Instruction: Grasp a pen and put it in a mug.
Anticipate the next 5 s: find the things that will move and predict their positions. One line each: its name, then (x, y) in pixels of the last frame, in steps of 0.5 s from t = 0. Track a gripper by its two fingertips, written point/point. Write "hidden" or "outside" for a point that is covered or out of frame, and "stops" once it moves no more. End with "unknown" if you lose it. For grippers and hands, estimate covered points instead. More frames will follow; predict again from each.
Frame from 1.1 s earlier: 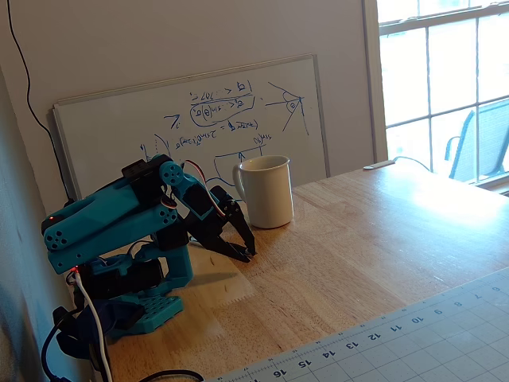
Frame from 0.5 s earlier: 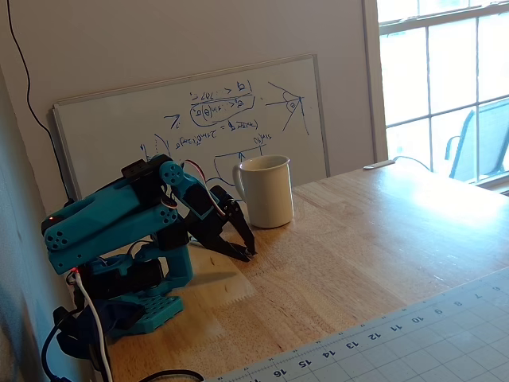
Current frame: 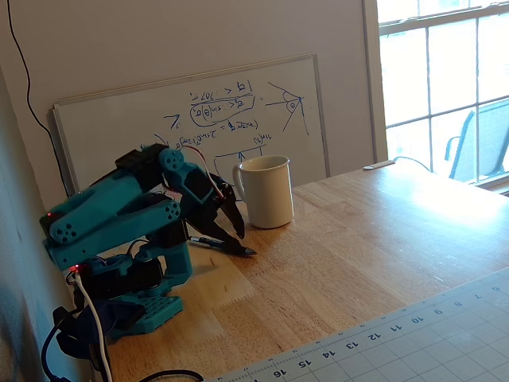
black pen: (223, 246) (223, 246) (223, 246) (223, 246) (223, 246) (218, 249) (214, 248) (224, 221) (233, 193) (240, 165) (248, 137)
black robot gripper: (239, 245)/(243, 238) (224, 236)/(241, 227) (212, 232)/(240, 221) (213, 244)/(239, 231) (214, 257)/(239, 241) (214, 261)/(232, 249) (216, 256)/(224, 248) (225, 229)/(233, 222) (235, 202)/(241, 196) (245, 167)/(248, 162) (255, 133)/(254, 128)

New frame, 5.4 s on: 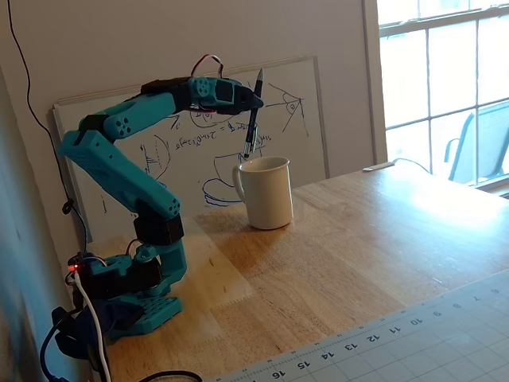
black pen: (254, 114) (260, 122) (267, 138) (274, 177) stops
black robot gripper: (263, 105)/(259, 101) (270, 114)/(266, 109) (276, 120)/(272, 115) (285, 108)/(281, 100) (303, 100)/(296, 80) (296, 166)/(297, 144) (286, 200)/(288, 186) (274, 233)/(278, 225) (256, 257)/(261, 250) stops

